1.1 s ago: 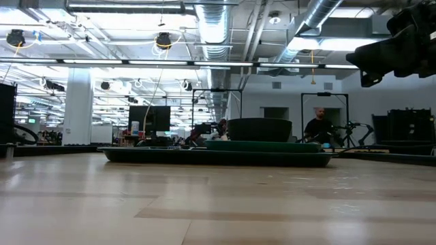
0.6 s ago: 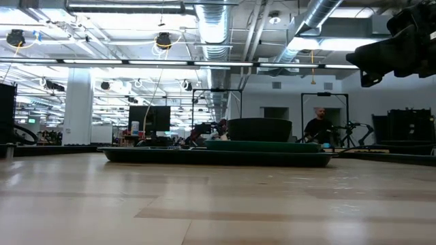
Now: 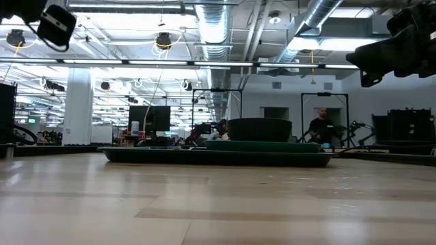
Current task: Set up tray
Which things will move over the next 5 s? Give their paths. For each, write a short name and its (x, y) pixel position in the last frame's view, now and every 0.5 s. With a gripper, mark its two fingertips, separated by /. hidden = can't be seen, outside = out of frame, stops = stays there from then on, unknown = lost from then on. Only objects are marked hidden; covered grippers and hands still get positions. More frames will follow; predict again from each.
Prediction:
robot's left gripper: outside outside (91, 35)/(85, 31) (108, 53)/(105, 50) stops

